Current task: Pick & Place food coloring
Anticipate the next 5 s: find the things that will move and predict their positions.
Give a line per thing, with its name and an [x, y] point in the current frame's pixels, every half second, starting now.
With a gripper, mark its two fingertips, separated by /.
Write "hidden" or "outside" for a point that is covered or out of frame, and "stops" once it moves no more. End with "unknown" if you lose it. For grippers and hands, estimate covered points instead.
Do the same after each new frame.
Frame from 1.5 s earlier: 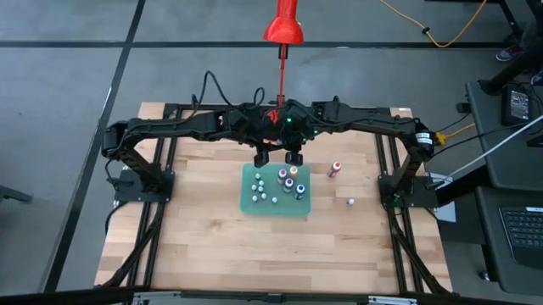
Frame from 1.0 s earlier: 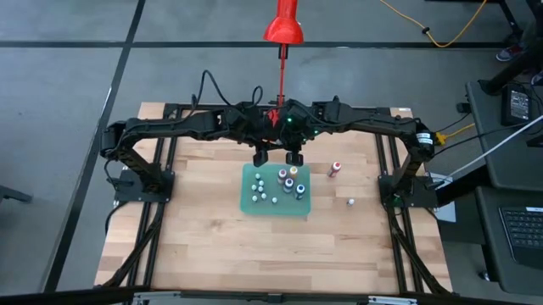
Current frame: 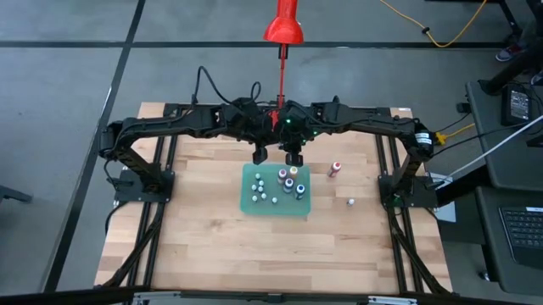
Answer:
small white-capped bottle: [278, 142] [278, 142] [278, 142] [278, 142] [278, 142] [278, 142] [278, 142] [278, 142] [273, 146] [267, 157] [267, 166]
robot's left gripper: [281, 142]/[281, 142] [281, 140]/[281, 143] [279, 134]/[279, 137] [272, 134]/[273, 145] [275, 137]/[276, 147] [276, 140]/[277, 148] [277, 141]/[278, 146] [277, 142]/[278, 145] [273, 138]/[273, 140] [268, 162]/[268, 165] [266, 168]/[266, 171]
robot's right gripper: [280, 149]/[280, 144] [279, 147]/[279, 144] [279, 147]/[280, 144] [279, 147]/[280, 144] [279, 147]/[279, 144] [279, 147]/[279, 144] [279, 147]/[279, 144] [279, 147]/[279, 144] [287, 149]/[288, 140] [300, 139]/[303, 131] [301, 133]/[305, 126]

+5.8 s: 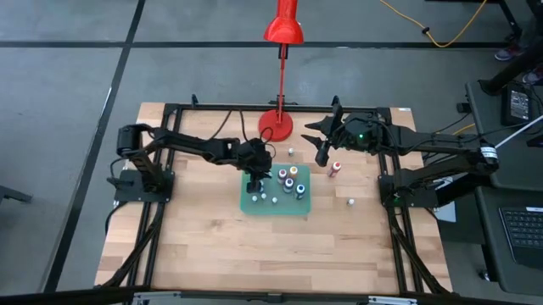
robot's left gripper: [270, 174]/[270, 177] [272, 176]/[272, 179] [270, 174]/[270, 177] [270, 173]/[270, 178] [271, 157]/[271, 165] [260, 144]/[262, 153] [256, 148]/[258, 156] [259, 146]/[260, 155] [260, 152]/[261, 160] stops
robot's right gripper: [302, 135]/[305, 126] [302, 135]/[305, 126] [302, 135]/[305, 126] [302, 135]/[305, 126] [302, 135]/[305, 127] [318, 168]/[320, 159] [348, 199]/[352, 193] [353, 211]/[366, 202] [346, 204]/[358, 198] [347, 204]/[356, 199] [349, 204]/[352, 202]

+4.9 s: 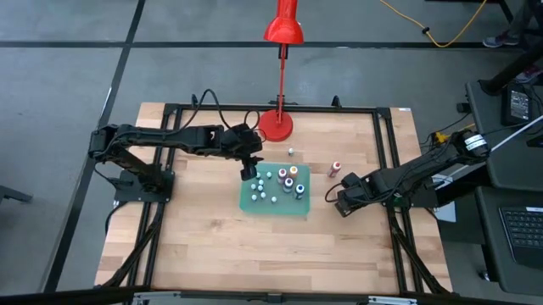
robot's left gripper: [261, 151]/[263, 159] [258, 150]/[260, 158] [254, 145]/[257, 153] [246, 148]/[247, 157] [244, 157]/[246, 167] [243, 160]/[246, 168] [238, 164]/[242, 173] [233, 172]/[234, 182] [223, 176]/[224, 187] stops
robot's right gripper: [348, 204]/[353, 201] [345, 206]/[348, 204] [334, 206]/[336, 204] [324, 207]/[325, 203] [306, 215]/[306, 210] [304, 219]/[303, 215] [294, 222]/[293, 218] [273, 207]/[274, 202] [266, 191]/[267, 188] stops

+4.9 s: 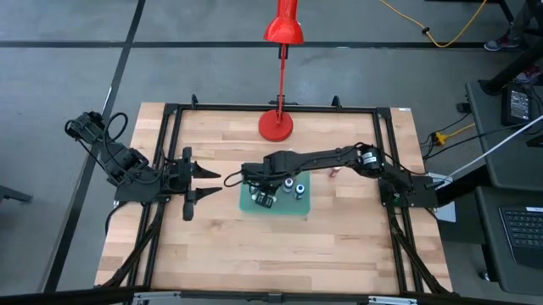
robot's left gripper: [222, 177]/[222, 188] [222, 177]/[222, 188] [221, 177]/[222, 188] [221, 177]/[222, 188] [221, 177]/[222, 188] [221, 177]/[222, 188] [224, 154]/[227, 165] [220, 135]/[225, 143] [217, 126]/[223, 134] stops
robot's right gripper: [267, 188]/[268, 184] [268, 189]/[269, 186] [268, 191]/[269, 187] [268, 192]/[270, 187] [267, 190]/[270, 184] [271, 179]/[273, 172] [275, 162]/[277, 155] [279, 148]/[280, 142] [288, 153]/[289, 148] [289, 151]/[291, 139] [290, 157]/[291, 146]

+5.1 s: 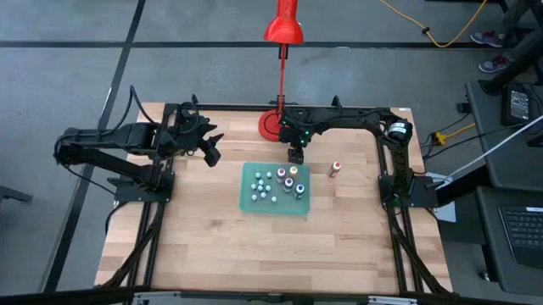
robot's left gripper: [218, 127]/[223, 134] [217, 127]/[223, 134] [218, 127]/[223, 134] [218, 127]/[223, 135] [219, 131]/[224, 139] [221, 136]/[225, 145] stops
robot's right gripper: [289, 156]/[291, 147] [290, 154]/[291, 149] [291, 152]/[291, 149] [298, 146]/[298, 142] [284, 183]/[285, 179] [268, 197]/[269, 193] [268, 204]/[268, 200] [266, 203]/[267, 199] [266, 205]/[266, 202] [266, 203]/[266, 198] [267, 204]/[268, 197]

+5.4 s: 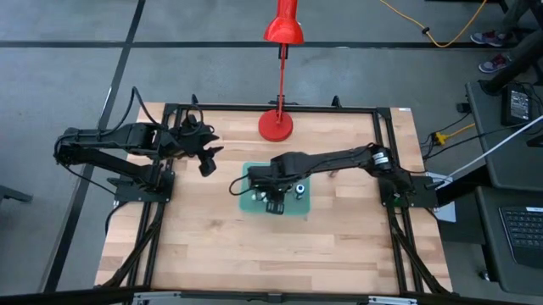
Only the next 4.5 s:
red food coloring bottle: [334, 169] [334, 169] [334, 169] hidden hidden hidden hidden [320, 178] hidden hidden
robot's right gripper: [272, 197]/[273, 189] [300, 177]/[304, 170] [343, 164]/[349, 156] [334, 168]/[344, 157] [332, 172]/[341, 162] [332, 170]/[336, 165] [333, 172]/[336, 165] [299, 190]/[301, 181] [282, 199]/[284, 190] [283, 205]/[285, 196]

